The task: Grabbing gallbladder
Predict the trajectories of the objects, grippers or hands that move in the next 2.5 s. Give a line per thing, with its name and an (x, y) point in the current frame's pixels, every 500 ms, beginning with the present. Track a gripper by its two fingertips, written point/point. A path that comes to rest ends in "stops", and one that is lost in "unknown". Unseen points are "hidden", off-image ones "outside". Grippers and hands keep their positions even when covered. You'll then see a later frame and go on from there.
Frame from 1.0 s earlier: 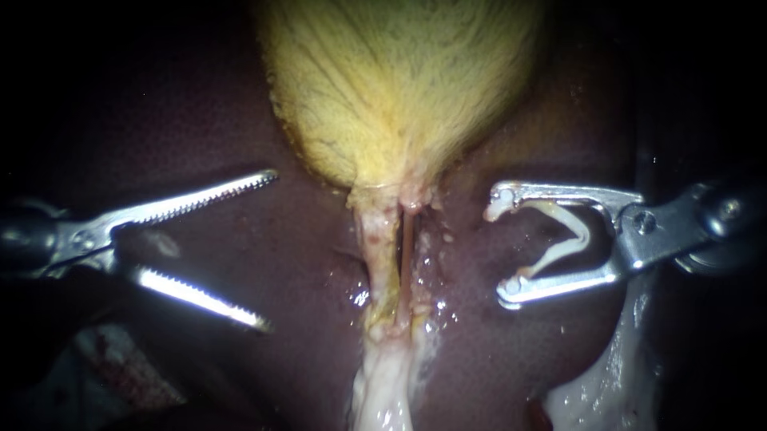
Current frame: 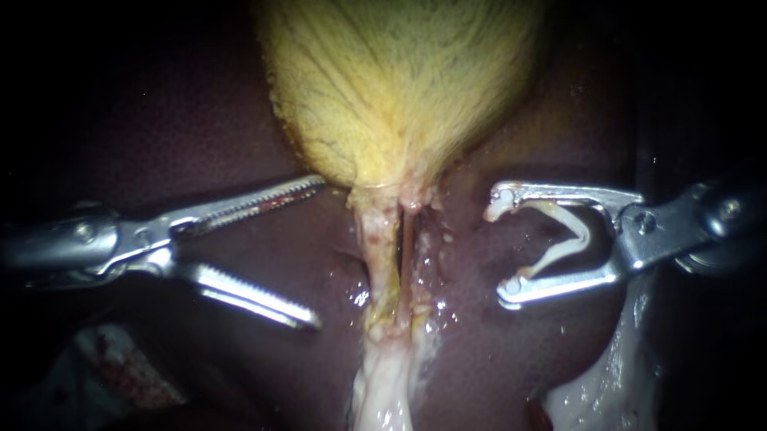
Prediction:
left gripper: (322, 181)/(319, 323) (350, 177)/(344, 298) (366, 172)/(382, 284) (382, 182)/(397, 241) (383, 189)/(393, 226) (385, 195)/(389, 211)

